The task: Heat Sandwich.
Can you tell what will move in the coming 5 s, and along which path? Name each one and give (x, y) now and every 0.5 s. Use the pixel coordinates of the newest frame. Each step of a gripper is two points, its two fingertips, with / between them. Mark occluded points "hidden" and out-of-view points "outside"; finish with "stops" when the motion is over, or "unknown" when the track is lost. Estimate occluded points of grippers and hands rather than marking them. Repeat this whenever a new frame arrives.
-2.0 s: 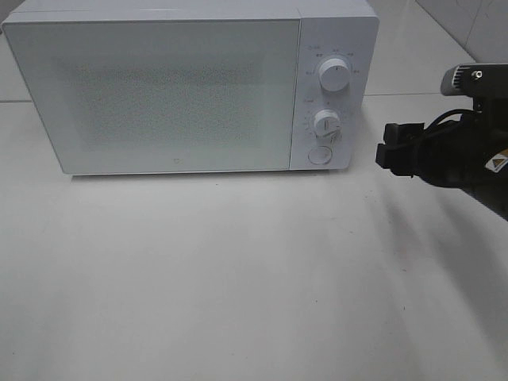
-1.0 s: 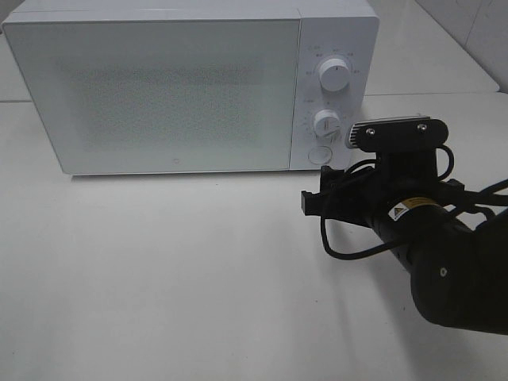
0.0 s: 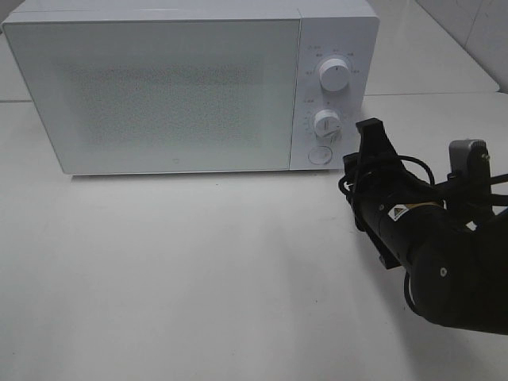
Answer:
white microwave door: (164, 98) (164, 98) (164, 98) (164, 98) (164, 98) (164, 98) (164, 98) (164, 98) (153, 125) (108, 161) (82, 180)
black robot gripper: (351, 173)/(349, 169) (350, 183)/(349, 178) (342, 177)/(342, 172) (331, 164)/(331, 159) (324, 159)/(324, 155) (322, 159)/(322, 154) (319, 159)/(319, 154) (319, 157)/(319, 152) (318, 156)/(318, 152) (320, 156)/(320, 151) (324, 158)/(324, 153)

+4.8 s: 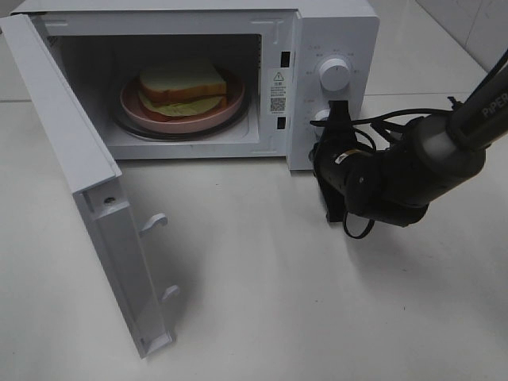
black robot gripper: (322, 156)/(322, 152) (326, 161)/(326, 156) (330, 168)/(330, 161) (333, 184)/(335, 170) (335, 200)/(339, 179) (340, 214)/(344, 185) (354, 223)/(351, 178) (368, 231)/(358, 171) (380, 243)/(367, 167) (370, 235)/(357, 159) (331, 207)/(318, 139)

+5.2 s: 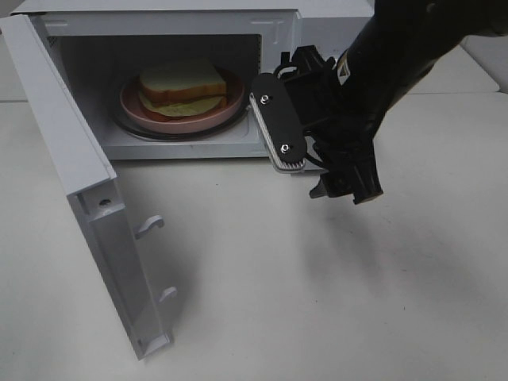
pink plate with sandwich: (183, 98) (183, 98) (183, 98) (183, 98) (183, 98) (183, 98) (183, 98) (183, 100) (184, 102) (186, 106) (192, 106)
black robot gripper: (310, 195)/(298, 130) (274, 171)/(261, 112) (247, 160)/(235, 105) (225, 155)/(215, 101) (210, 152)/(201, 100) (201, 154)/(191, 104) (194, 159)/(186, 108) (188, 161)/(184, 112) (190, 156)/(187, 118) (191, 146)/(190, 131) (196, 143)/(194, 133)

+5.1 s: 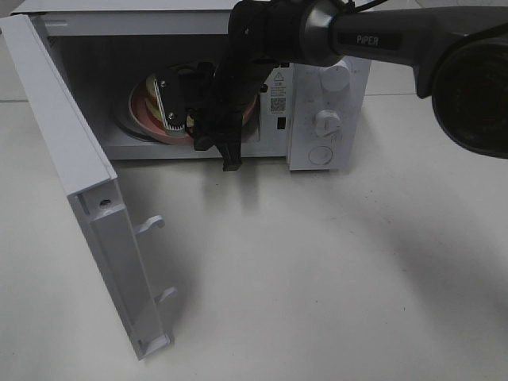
pink plate with sandwich: (193, 106) (194, 110) (191, 123) (195, 124) (199, 124) (225, 133) (261, 145) (298, 156) (341, 157) (395, 143) (450, 141)
black robot gripper: (197, 143)/(195, 133) (201, 148)/(199, 138) (209, 160)/(206, 150) (221, 168)/(219, 157) (233, 175)/(231, 164) (264, 192)/(261, 179) (301, 215)/(299, 200) (341, 240)/(335, 223) (380, 250)/(373, 233) (424, 240)/(419, 221) (458, 228)/(456, 211)

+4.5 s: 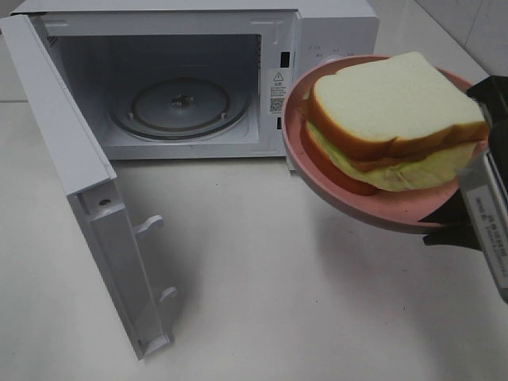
pink plate with sandwich: (395, 143) (450, 141) (497, 141) (506, 148) (506, 156) (506, 171) (506, 183) (506, 222) (506, 235) (506, 250) (505, 250)
black robot gripper: (424, 240)/(419, 221) (458, 228)/(456, 211) (486, 218)/(486, 203) outside outside outside (505, 224)/(505, 212) (475, 246)/(476, 234) (454, 254)/(456, 242) (438, 268)/(443, 256) (434, 271)/(446, 253)

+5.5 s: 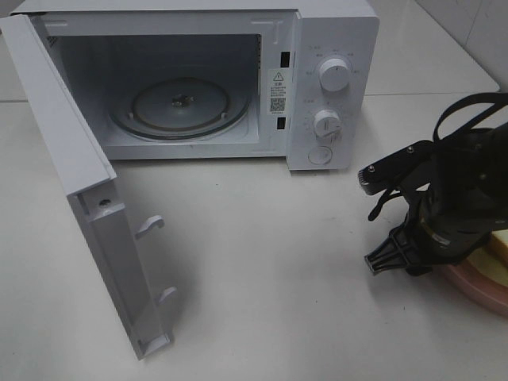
black robot gripper: (418, 271)/(456, 248) (419, 267)/(468, 240) (441, 261)/(483, 258) outside outside outside outside outside outside outside outside

